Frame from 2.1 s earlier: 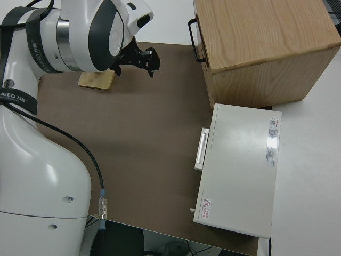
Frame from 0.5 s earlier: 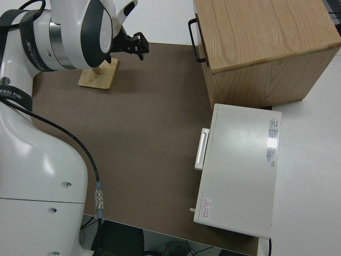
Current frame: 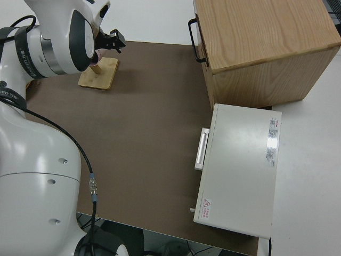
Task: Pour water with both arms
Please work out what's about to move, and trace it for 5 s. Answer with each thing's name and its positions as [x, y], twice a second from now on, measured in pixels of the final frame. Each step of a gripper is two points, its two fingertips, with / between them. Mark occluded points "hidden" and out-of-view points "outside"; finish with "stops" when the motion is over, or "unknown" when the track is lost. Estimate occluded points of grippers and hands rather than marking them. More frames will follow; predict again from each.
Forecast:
robot's right gripper: [120, 51]/[93, 57] [109, 46]/[86, 57] [101, 40]/[81, 55] [100, 42]/[85, 59] [103, 44]/[90, 62] [100, 43]/[88, 59] [99, 45]/[92, 55] [101, 47]/[94, 56] [100, 47]/[94, 54] [99, 50]/[96, 54] [101, 50]/[98, 53]

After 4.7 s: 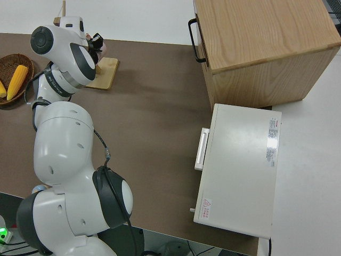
pink mug: [93, 52] [93, 52] [93, 52] [93, 51] [94, 51] [95, 50] [98, 49] [103, 48] [115, 53] [126, 59] [118, 67]
robot's right gripper: [100, 50]/[97, 53] [101, 50]/[99, 52] [100, 49]/[99, 51] [100, 48]/[99, 49] [100, 48]/[99, 48] [101, 46]/[101, 47] [105, 45]/[104, 46] [109, 42]/[108, 43] [121, 41]/[120, 42] [137, 50]/[136, 51] [141, 65]/[139, 66]

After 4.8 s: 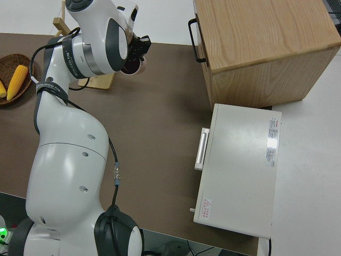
pink mug: [133, 62] [96, 75] [59, 89] [31, 90] [14, 91] hidden hidden hidden hidden hidden hidden
robot's right gripper: [142, 59]/[141, 60] [123, 83]/[122, 83] [74, 92]/[73, 92] [25, 94]/[23, 93] [9, 102]/[8, 101] [12, 109]/[11, 108] [19, 115]/[18, 114] [21, 116]/[20, 115] [25, 119]/[24, 118] [29, 120]/[28, 118] [33, 123]/[23, 116]

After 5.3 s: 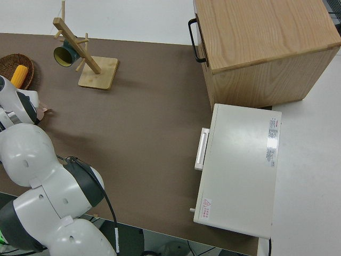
robot's left gripper: outside outside outside outside outside [4, 125]/outside [7, 126]/outside [6, 124]/outside [8, 126]/outside [4, 125]/outside [1, 123]/outside
robot's right gripper: [34, 122]/[18, 110] [35, 115]/[18, 104] [58, 97]/[36, 93] [100, 83]/[76, 87] [137, 78]/[110, 84] [152, 86]/[120, 89] [157, 91]/[125, 91] [151, 90]/[120, 91] stops

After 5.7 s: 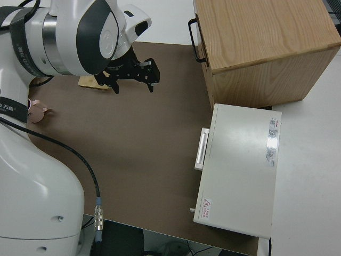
robot's left gripper: [1, 124]/outside [1, 124]/outside [3, 125]/outside [3, 127]/outside [3, 125]/outside [2, 127]/outside [2, 129]/outside outside outside outside outside

